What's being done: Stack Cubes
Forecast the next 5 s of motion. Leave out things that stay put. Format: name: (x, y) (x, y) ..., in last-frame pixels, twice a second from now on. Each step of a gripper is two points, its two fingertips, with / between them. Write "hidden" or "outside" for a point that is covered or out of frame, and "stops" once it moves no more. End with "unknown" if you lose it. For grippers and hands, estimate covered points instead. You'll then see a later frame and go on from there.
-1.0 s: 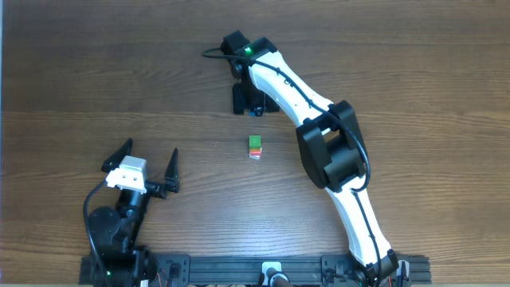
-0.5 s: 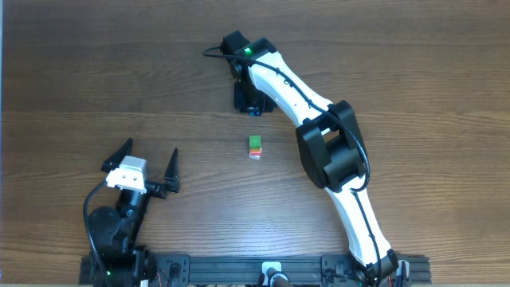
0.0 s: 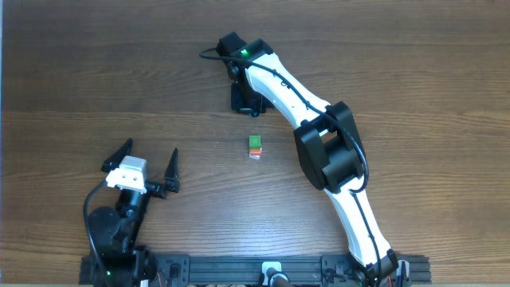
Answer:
robot's right gripper: (250, 112)/(253, 112) (250, 109)/(254, 109) (262, 109)/(267, 108) (250, 134)/(254, 134) (249, 142)/(254, 142) (251, 140)/(256, 139) (251, 140)/(255, 140) (251, 139)/(255, 139) (252, 141)/(256, 141) (248, 141)/(259, 141) (238, 135)/(267, 136)

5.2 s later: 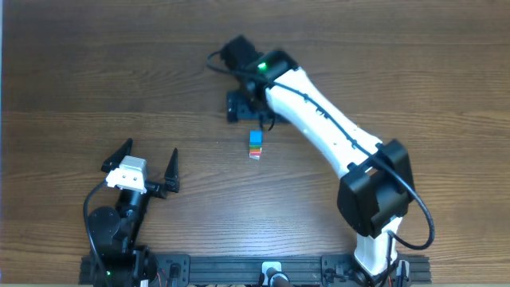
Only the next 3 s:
robot's right gripper: (236, 119)/(275, 119) (341, 69)/(381, 78) (374, 106)/(423, 115) (362, 132)/(410, 133) (351, 143)/(395, 143) stops

